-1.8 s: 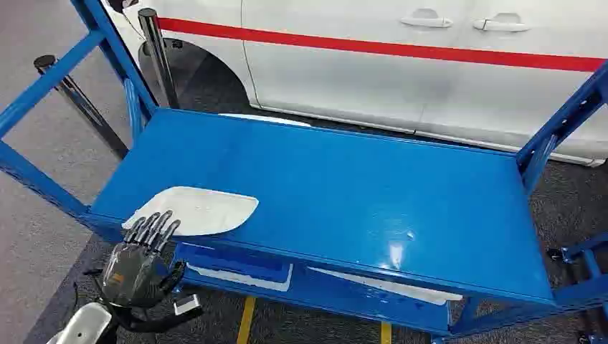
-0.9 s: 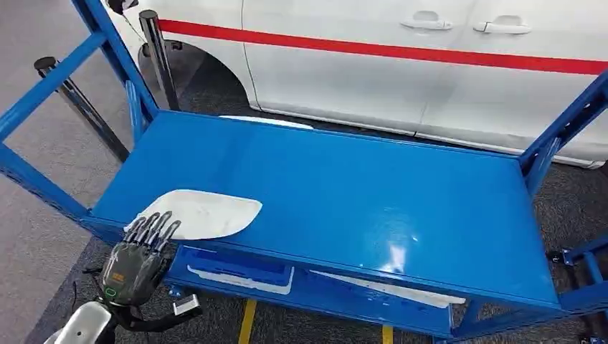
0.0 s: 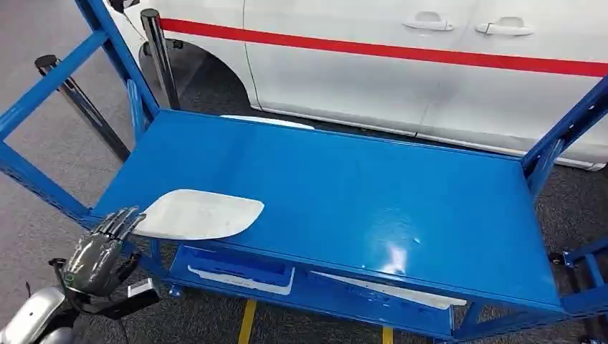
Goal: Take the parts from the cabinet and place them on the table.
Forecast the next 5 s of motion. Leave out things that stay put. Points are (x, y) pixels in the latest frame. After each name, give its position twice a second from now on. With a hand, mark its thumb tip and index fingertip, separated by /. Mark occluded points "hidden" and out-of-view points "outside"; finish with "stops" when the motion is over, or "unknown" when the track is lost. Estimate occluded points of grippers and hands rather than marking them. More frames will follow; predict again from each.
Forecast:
white side mirror cover: (199, 214) (193, 216) (184, 218) (196, 226) (203, 245) (211, 263) (195, 269) (178, 272) (139, 279) (94, 283) (80, 283)
left robot hand: (137, 256)/(144, 216) (130, 249)/(140, 223) (132, 258)/(133, 243) (139, 263)/(141, 250) (138, 267)/(140, 256) (138, 271)/(139, 262) (138, 272)/(140, 265) (137, 274)/(138, 267) (132, 275)/(133, 267) (122, 272)/(121, 264) (119, 271)/(116, 262)

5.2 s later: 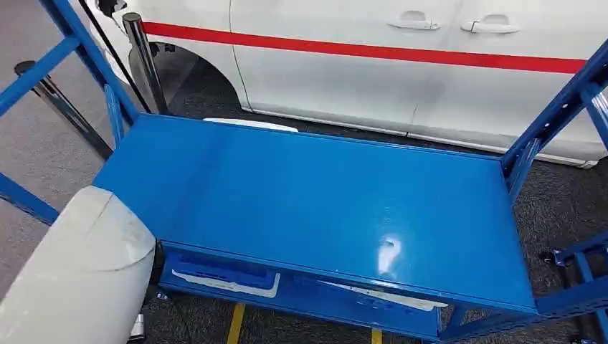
white side mirror cover: (79, 283) (78, 282) (76, 281) (74, 279) (73, 277) (74, 276) (78, 280) (84, 283) (84, 287) (90, 288) (93, 287)
left robot hand: (120, 271)/(117, 262) (121, 270)/(119, 261) (123, 268)/(120, 259) (126, 267)/(123, 257) (128, 266)/(125, 256) (128, 265)/(125, 255) (130, 269)/(127, 260) (132, 274)/(129, 264) (133, 277)/(130, 267) (136, 277)/(133, 268) (139, 277)/(136, 267)

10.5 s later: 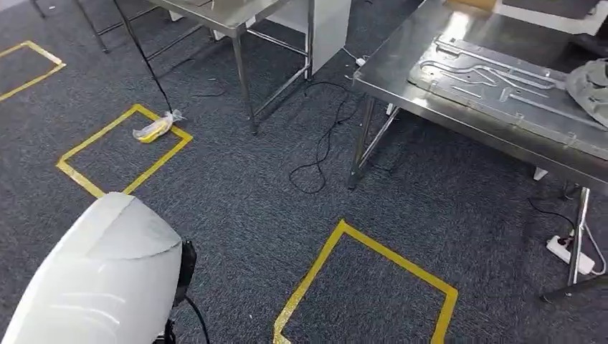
white side mirror cover: (97, 283) (92, 282) (90, 280) (95, 277) (102, 276) (113, 276) (116, 276) (116, 276) (114, 276) (107, 274) (113, 273)
left robot hand: (143, 276)/(141, 266) (142, 275)/(139, 265) (142, 272)/(139, 262) (145, 271)/(142, 262) (148, 271)/(145, 261) (150, 272)/(148, 262) (152, 272)/(149, 262) (151, 272)/(148, 262) (152, 272)/(149, 262) (151, 270)/(148, 260) (154, 267)/(152, 257)

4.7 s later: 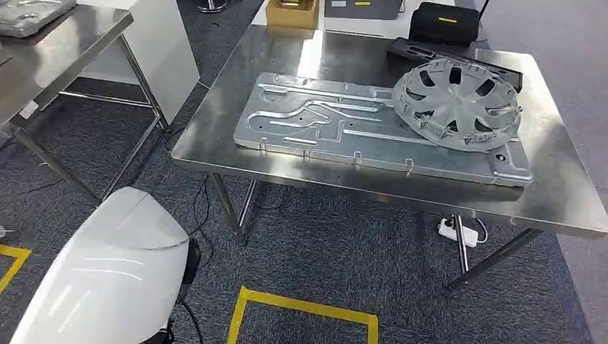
white side mirror cover: (105, 274) (118, 273) (132, 271) (142, 270) (178, 242) (319, 188) (416, 156) (368, 162) (351, 161) (362, 141) (361, 125)
left robot hand: (150, 269)/(147, 259) (157, 266)/(155, 256) (165, 262)/(162, 253) (172, 258)/(169, 248) (207, 228)/(204, 218) (287, 191)/(287, 177) (341, 163)/(344, 145) (321, 154)/(325, 134) (306, 154)/(311, 131) (313, 146)/(318, 118) (316, 144)/(318, 112)

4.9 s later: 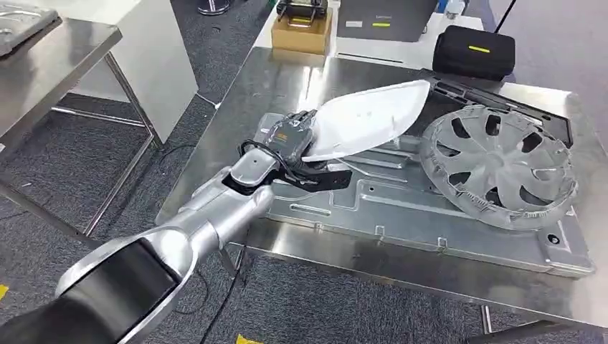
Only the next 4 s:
white side mirror cover: (363, 121) (353, 144) (344, 168) (344, 181) (349, 178) (340, 175) (341, 174) (345, 171) (340, 162)
left robot hand: (315, 143)/(316, 111) (316, 151)/(323, 117) (316, 160)/(329, 122) (307, 158)/(317, 126) (275, 127)/(275, 96) (276, 93)/(266, 64) (209, 58)/(196, 28) (160, 76)/(154, 49) (132, 133)/(136, 107)

